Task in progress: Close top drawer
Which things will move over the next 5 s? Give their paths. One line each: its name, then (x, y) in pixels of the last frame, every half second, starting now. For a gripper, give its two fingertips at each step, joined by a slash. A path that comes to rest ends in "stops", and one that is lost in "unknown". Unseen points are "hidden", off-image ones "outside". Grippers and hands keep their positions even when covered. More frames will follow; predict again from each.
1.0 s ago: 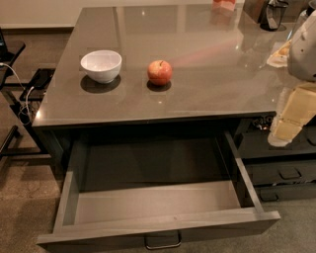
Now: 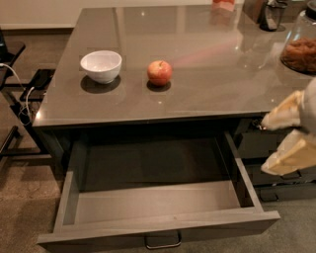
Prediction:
dark gray drawer with metal handle: (157, 192) (157, 192) (157, 192) (157, 192) (157, 192) (157, 192) (157, 192) (157, 192) (157, 192) (156, 183) (154, 167)
white robot gripper with yellow fingers: (264, 124)/(264, 168) (252, 170)/(253, 183) (250, 175)/(252, 181) (240, 200)/(241, 206) (233, 224)/(233, 230) (228, 236)/(228, 241) (225, 236)/(225, 241) (221, 237)/(221, 242) (220, 237)/(220, 242) (217, 219)/(214, 243) (216, 193)/(210, 223)

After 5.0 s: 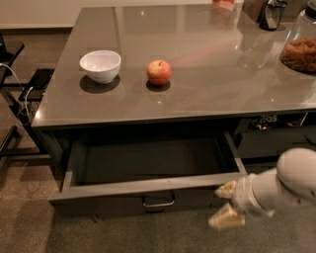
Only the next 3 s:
dark gray drawer with metal handle: (154, 167) (152, 156) (151, 147) (151, 144) (151, 144) (150, 142) (150, 140)
white robot gripper with yellow fingers: (216, 193)/(210, 223) (214, 181)/(212, 189) (215, 172)/(214, 176) (217, 169)/(214, 179) (221, 158)/(210, 190) (224, 150)/(212, 202) (222, 148)/(209, 200)

